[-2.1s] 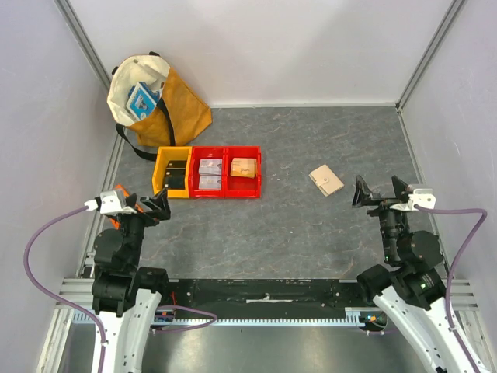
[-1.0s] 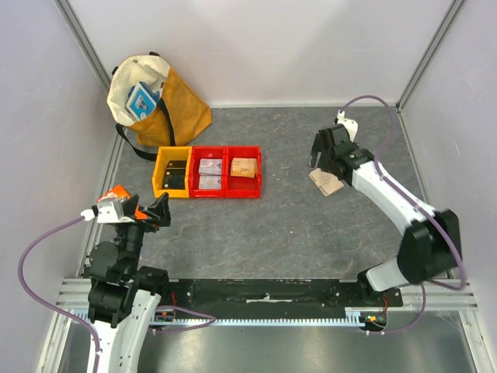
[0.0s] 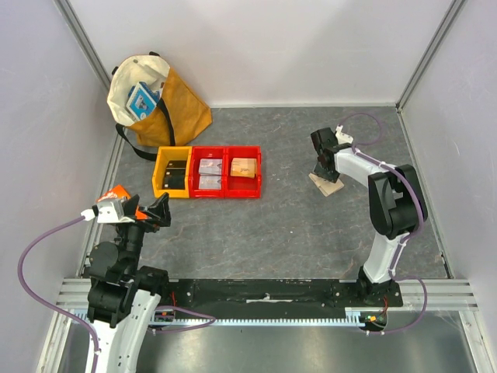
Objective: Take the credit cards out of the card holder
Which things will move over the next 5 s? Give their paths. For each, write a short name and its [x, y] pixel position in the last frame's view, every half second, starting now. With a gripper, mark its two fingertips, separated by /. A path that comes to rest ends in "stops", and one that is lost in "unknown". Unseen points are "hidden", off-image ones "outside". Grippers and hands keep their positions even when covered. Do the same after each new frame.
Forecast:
beige card holder: [326, 182] [320, 187] [294, 212] [293, 214] [287, 215] [268, 220] [259, 221] stops
robot's left gripper: [139, 194]/[165, 192] [139, 194]/[165, 192] [143, 193]/[169, 193] [146, 192]/[172, 192] [150, 192]/[176, 191] [169, 192]/[193, 195] [199, 198]/[218, 200] [228, 209]/[245, 209] [240, 215]/[254, 215] [248, 231]/[257, 230] [244, 230]/[256, 227]
robot's right gripper: [322, 175]/[331, 179] [318, 183]/[321, 184] [290, 215]/[302, 211] [300, 211]/[320, 212] [280, 211]/[296, 208] [263, 211]/[279, 204] [275, 227]/[287, 228] [268, 223]/[276, 225] [268, 222]/[276, 224] [268, 221]/[276, 222] [266, 216]/[281, 213]

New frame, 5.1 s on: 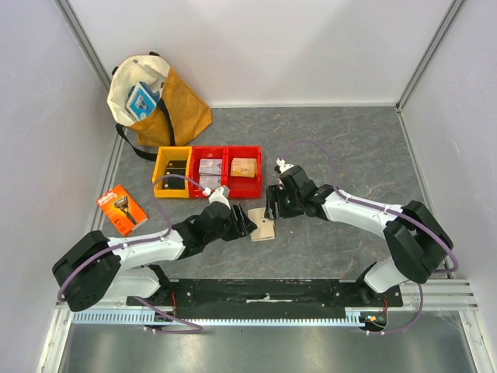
robot's left gripper: [243, 229]/[256, 225] [246, 227]/[256, 224] [254, 227]/[254, 227] [256, 229]/[256, 229] [256, 229]/[256, 229] [252, 230]/[252, 230] [249, 231]/[249, 231] [249, 231]/[249, 231] [250, 229]/[250, 229] [239, 227]/[259, 226] [249, 228]/[272, 232]
robot's right gripper: [266, 215]/[282, 212] [261, 218]/[275, 213] [262, 222]/[275, 218] [263, 218]/[275, 214] [264, 222]/[275, 218] [284, 217]/[285, 217] [281, 216]/[295, 213] [264, 220]/[281, 216] [283, 223]/[284, 223] stops

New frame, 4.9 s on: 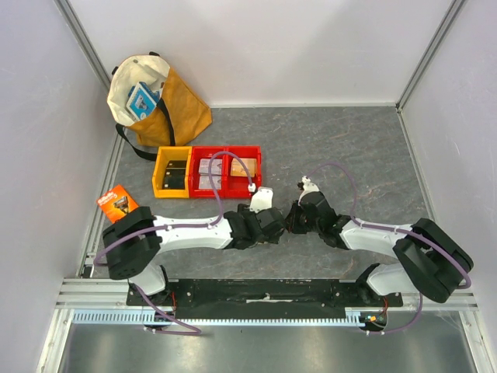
robot's left gripper: [250, 227]/[274, 231] [247, 230]/[270, 234] [247, 229]/[266, 233] [245, 222]/[258, 224] [232, 216]/[236, 216] [228, 229]/[231, 229] [236, 231]/[236, 231] [237, 231]/[237, 231] [238, 232]/[238, 232] [227, 236]/[236, 234] [226, 228]/[236, 226]
robot's right gripper: [281, 224]/[281, 224] [280, 224]/[280, 224] [280, 225]/[280, 225] [280, 226]/[280, 226] [280, 228]/[280, 228] [282, 227]/[282, 227] [280, 216]/[287, 215] [279, 214]/[279, 214] [269, 225]/[269, 225] [250, 228]/[250, 228] [243, 231]/[243, 231]

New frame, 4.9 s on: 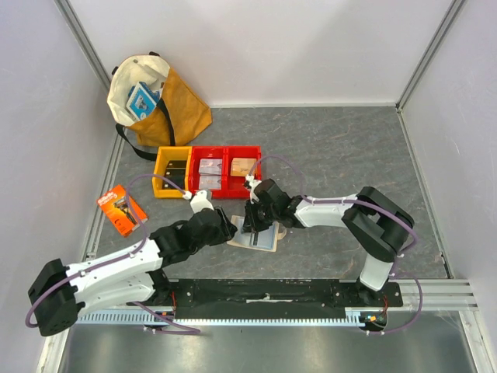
robot's left gripper: [225, 230]/[235, 228] [239, 224]/[243, 223] [250, 224]/[255, 223] [248, 228]/[255, 226] [247, 231]/[254, 229] [249, 233]/[255, 230] [248, 234]/[250, 233] [248, 234]/[249, 234] stops
robot's right gripper: [243, 231]/[244, 231] [247, 224]/[248, 223] [271, 226]/[272, 226] [273, 228]/[274, 228] [270, 228]/[271, 227] [268, 228]/[268, 228] [267, 227]/[267, 227] [267, 227]/[267, 227] [266, 227]/[269, 227] [261, 229]/[262, 229] [261, 231]/[261, 231]

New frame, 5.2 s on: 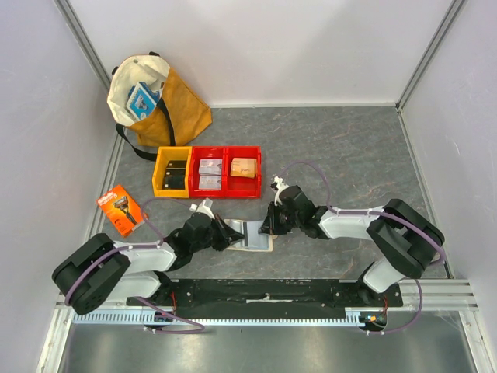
robot's left gripper: [243, 235]/[243, 235] [239, 235]/[239, 235] [239, 237]/[240, 235] [239, 236]/[241, 234] [236, 231]/[238, 230] [239, 228]/[240, 227] [239, 227]/[240, 226] [237, 226]/[237, 226] [234, 226]/[236, 224] [234, 229]/[238, 225] [236, 229]/[240, 226]

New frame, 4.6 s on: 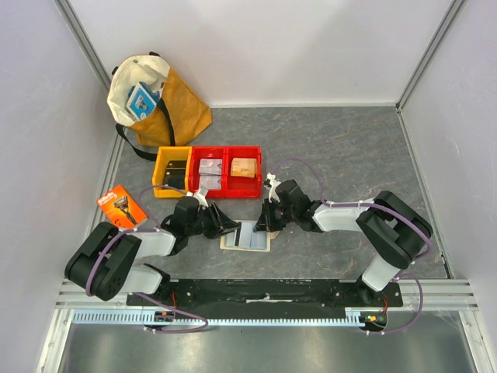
robot's left gripper: [234, 229]/[239, 225] [236, 229]/[240, 227] [233, 230]/[233, 230] [225, 226]/[225, 226] [221, 226]/[221, 226] [225, 230]/[228, 228] [227, 231]/[231, 229] [226, 236]/[228, 235] [227, 235]/[228, 235] [228, 235]/[228, 235] [220, 233]/[227, 229]
robot's right gripper: [255, 229]/[255, 229] [255, 229]/[255, 229] [255, 229]/[255, 229] [257, 228]/[259, 228] [251, 222]/[262, 218] [244, 228]/[248, 226] [244, 231]/[247, 230] [238, 225]/[242, 224] [239, 228]/[243, 227] [240, 227]/[241, 227] [237, 226]/[237, 226]

